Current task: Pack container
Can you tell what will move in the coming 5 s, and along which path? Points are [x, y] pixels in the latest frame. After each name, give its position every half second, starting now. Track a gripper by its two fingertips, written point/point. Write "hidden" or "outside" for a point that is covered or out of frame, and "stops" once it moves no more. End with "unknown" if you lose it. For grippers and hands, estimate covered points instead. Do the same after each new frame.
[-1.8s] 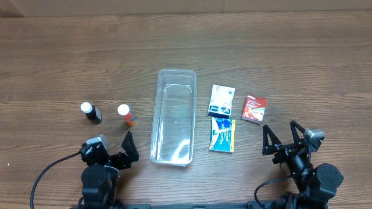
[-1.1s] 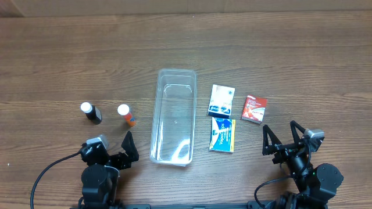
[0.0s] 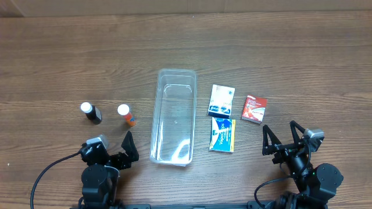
white and navy bandage box: [221, 101] [221, 101] [221, 101] [221, 101] [221, 101] [221, 101] [225, 103] [199, 95] [177, 96] [172, 106] [172, 106]
right gripper: [266, 125]/[292, 121] [267, 126]/[295, 118] [269, 126]/[297, 115] [265, 124]/[294, 111] [242, 111]/[270, 105] [219, 98]/[245, 100] [213, 98]/[237, 102] [187, 93]/[211, 96] [166, 92]/[190, 95] [179, 98]/[204, 101] [211, 119]/[239, 123]

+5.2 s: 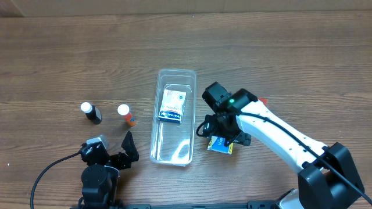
blue and yellow VapoDrops box: [222, 136] [226, 137] [199, 136] [172, 135] [170, 142] stops
red medicine box: [254, 109] hidden hidden [254, 109] [254, 109] [254, 109] [224, 111] [193, 113] [175, 114] stops
right gripper: [209, 131]/[237, 136] [215, 131]/[237, 137] [187, 133]/[210, 136] [159, 135]/[184, 136] [203, 93]/[231, 100] [243, 99]/[269, 105] [213, 103]/[236, 105] [182, 108]/[203, 105] [164, 109]/[184, 104] [165, 113]/[185, 107] [165, 118]/[186, 114]

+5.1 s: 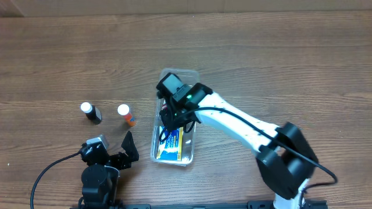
clear plastic container: [176, 117] [176, 117] [176, 117] [179, 116] [183, 116] [188, 115] [180, 113] [171, 112] [173, 112] stops
white and navy bandage box: hidden [175, 105] [175, 105] [178, 105] [182, 105] [187, 105] hidden hidden hidden hidden hidden
blue and yellow VapoDrops box: [170, 143] [171, 143] [171, 143] [173, 143] [175, 141] [178, 140] [171, 139] [164, 138] stops
red medicine box: [176, 111] [179, 110] hidden hidden hidden [194, 109] [185, 108] [177, 106] [178, 107] [177, 108] [175, 109]
right gripper: [165, 119]/[186, 115] [165, 113]/[187, 108] [168, 114]/[190, 112] [172, 115]/[194, 115] [175, 112]/[198, 113] [177, 109]/[202, 110] [168, 113]/[193, 111] [159, 116]/[184, 111] [162, 110]/[186, 108] stops

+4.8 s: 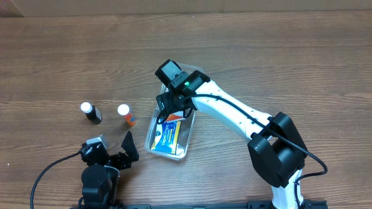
red medicine box: [176, 109] [175, 109] [175, 108] [175, 96] [177, 85] stops
left gripper: [102, 136]/[129, 131] [102, 136]/[129, 131] [102, 136]/[129, 131] [102, 136]/[129, 131] [102, 136]/[129, 131] [98, 131]/[126, 126] [90, 120]/[118, 113] [81, 108]/[109, 100] [81, 111]/[97, 106] [90, 91]/[103, 89] [105, 72]/[118, 72]
right gripper: [164, 111]/[186, 108] [164, 111]/[185, 109] [164, 111]/[185, 109] [165, 97]/[186, 98] [200, 72]/[225, 77] [251, 57]/[280, 65] [279, 58]/[308, 72] [308, 58]/[336, 78] stops

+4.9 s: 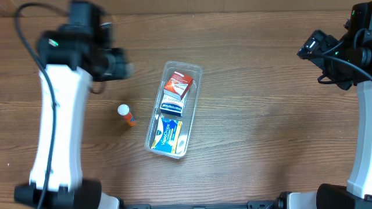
orange tube with white cap: [127, 115] hidden hidden [127, 115] [127, 115] [127, 115] [128, 108] [148, 110] [173, 115] [188, 117] [189, 116]
left gripper: [98, 70]/[110, 70] [134, 81]/[146, 82] [169, 93]/[181, 94] [145, 83]/[165, 84] [113, 89]/[138, 87] [116, 108]/[131, 106] [119, 104]/[131, 102] [140, 105]/[151, 104] [167, 107]/[177, 109] [183, 108]/[193, 111] [183, 106]/[194, 109]

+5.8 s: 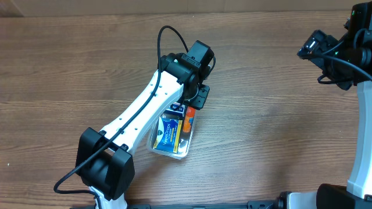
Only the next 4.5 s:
left gripper: [183, 102]/[196, 106] [178, 97]/[194, 101] [173, 93]/[192, 96] [116, 112]/[144, 106] [45, 147]/[84, 135] [63, 144]/[97, 133] [94, 134]/[122, 125] stops
right gripper: [308, 58]/[336, 78] [308, 58]/[336, 78] [308, 58]/[336, 78] [308, 58]/[336, 78] [308, 58]/[336, 78] [308, 58]/[336, 78] [305, 63]/[333, 81] [289, 88]/[318, 100] [274, 112]/[303, 118] [261, 132]/[291, 132]

